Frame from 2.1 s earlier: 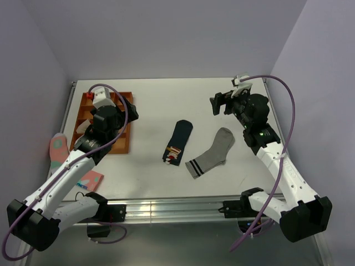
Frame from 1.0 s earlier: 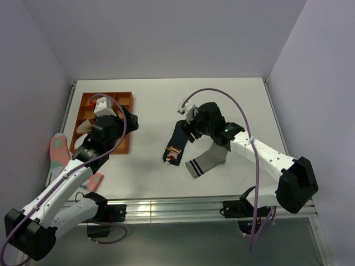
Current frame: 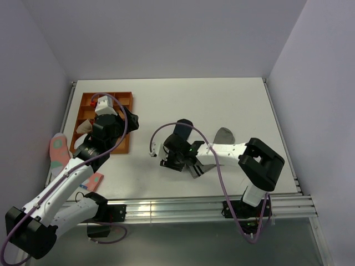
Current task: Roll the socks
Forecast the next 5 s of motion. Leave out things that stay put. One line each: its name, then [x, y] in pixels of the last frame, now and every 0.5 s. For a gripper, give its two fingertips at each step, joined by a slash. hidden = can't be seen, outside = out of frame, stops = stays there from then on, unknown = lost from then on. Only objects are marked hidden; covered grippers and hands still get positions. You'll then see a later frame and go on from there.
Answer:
robot's left gripper: [121, 121]/[136, 116] [121, 122]/[137, 116] [121, 122]/[137, 116] [122, 121]/[138, 116] [124, 121]/[139, 116] [127, 124]/[140, 120] [139, 131]/[145, 130] [158, 142]/[163, 144] [167, 149]/[172, 153] [170, 151]/[176, 156] [172, 154]/[177, 159]
robot's right gripper: [172, 167]/[174, 159] [168, 160]/[170, 153] [169, 162]/[171, 154] [170, 163]/[172, 156] [171, 163]/[172, 158] [173, 163]/[173, 162] [177, 162]/[177, 162] [179, 167]/[179, 166] [181, 165]/[181, 165] stops

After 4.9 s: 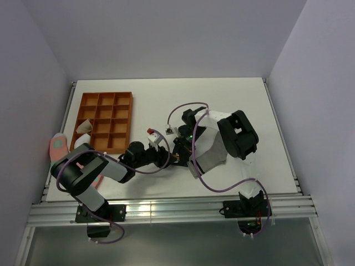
grey sock with black stripes: [213, 154] [213, 154] [214, 154] [215, 152] [216, 151] [218, 150] [220, 153] [225, 154] stops
robot's left gripper: [171, 154]/[176, 158] [173, 156]/[178, 160] [174, 157]/[178, 161] [178, 158]/[179, 158] [181, 155]/[181, 155] [180, 153]/[180, 153] [179, 152]/[179, 152] [175, 155]/[175, 155] [175, 158]/[175, 158] [174, 160]/[174, 160] [174, 160]/[174, 160]
robot's right gripper: [181, 164]/[181, 164] [181, 164]/[181, 164] [181, 163]/[181, 163] [182, 163]/[182, 163] [183, 160]/[185, 158] [195, 154]/[198, 152] [206, 154]/[210, 152] [216, 151]/[220, 149] [193, 152]/[195, 148] [183, 160]/[186, 155] [179, 160]/[182, 155]

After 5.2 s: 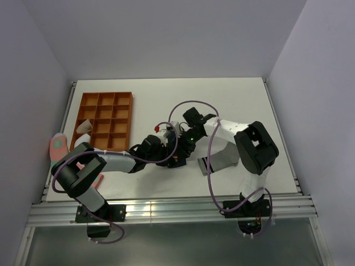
navy patterned sock: [177, 146] [176, 147] [174, 147] [172, 148] [169, 150] [169, 150] [168, 152] [167, 154] stops
robot's left gripper: [174, 161]/[174, 161] [176, 162]/[176, 162] [168, 160]/[168, 160] [167, 163]/[167, 163] [167, 165]/[167, 165] [167, 165]/[167, 165] [166, 167]/[166, 167] [164, 170]/[164, 170] stops
robot's right gripper: [178, 161]/[181, 155] [183, 156]/[185, 151] [182, 160]/[182, 153] [175, 167]/[174, 159] [170, 168]/[169, 162] [169, 167]/[168, 163] [171, 165]/[171, 163] [174, 165]/[174, 164] [177, 162]/[177, 159] [175, 171]/[175, 163] [170, 175]/[170, 166]

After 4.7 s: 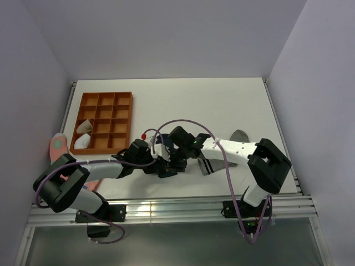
navy patterned sock: [166, 156] [166, 156] [164, 154] [161, 152] [159, 152] [159, 152] [159, 152] [159, 152] [159, 152] [158, 151] [158, 149]
robot's left gripper: [165, 171]/[165, 171] [165, 170]/[165, 170] [163, 169]/[163, 169] [156, 165]/[160, 165] [154, 164]/[157, 163] [157, 164]/[159, 164] [152, 154]/[156, 153] [143, 160]/[146, 158] stops
robot's right gripper: [172, 172]/[171, 163] [169, 176]/[168, 169] [165, 172]/[165, 169] [161, 171]/[161, 169] [159, 172]/[159, 170] [170, 157]/[170, 150] [173, 170]/[173, 162] [164, 174]/[162, 163] [164, 177]/[162, 167] [162, 171]/[161, 169] [161, 161]/[161, 160]

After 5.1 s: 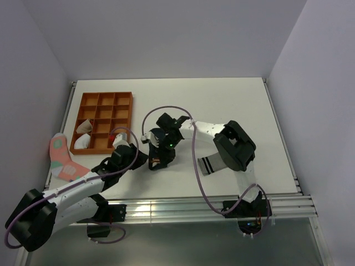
navy patterned sock: [159, 149] [164, 151] [166, 152] [168, 153] [169, 152] [169, 151] [169, 151] [169, 151] [168, 152] [170, 157] [173, 162]
robot's left gripper: [144, 157]/[147, 156] [148, 160]/[152, 160] [155, 161]/[161, 162] [159, 167]/[165, 169] [162, 164]/[168, 166] [162, 165]/[168, 168] [162, 166]/[167, 168] [167, 166]/[167, 166] [165, 168]/[165, 168] [167, 174]/[167, 174] [169, 180]/[169, 180]
robot's right gripper: [162, 166]/[162, 165] [170, 169]/[170, 169] [172, 171]/[172, 171] [173, 170]/[173, 170] [173, 169]/[173, 169] [173, 169]/[173, 169] [173, 168]/[174, 168] [173, 168]/[174, 167] [173, 161]/[176, 158] [187, 155]/[191, 150] [184, 172]/[184, 165]

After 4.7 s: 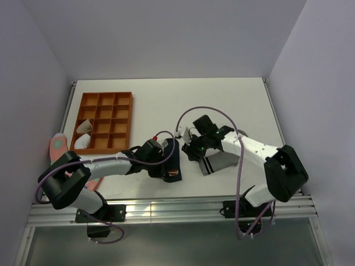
navy patterned sock: [172, 160] [173, 163] [173, 164] [174, 165] [174, 165] [174, 165] [176, 163] [181, 160] [183, 158] stops
robot's left gripper: [169, 178]/[169, 178] [169, 181]/[169, 181] [170, 183]/[170, 183] [170, 183]/[170, 183] [170, 183]/[170, 183] [169, 183]/[169, 183] [172, 178]/[173, 178] [171, 174]/[173, 173] [173, 167]/[176, 167] [179, 165]/[183, 167] [183, 169]/[187, 173]
robot's right gripper: [189, 159]/[191, 153] [182, 178]/[181, 172] [177, 191]/[175, 185] [175, 188]/[173, 182] [176, 189]/[173, 182] [175, 187]/[174, 183] [179, 179]/[179, 177] [186, 175]/[185, 174] [187, 173]/[187, 172] [189, 175]/[189, 174] [189, 172]/[190, 172]

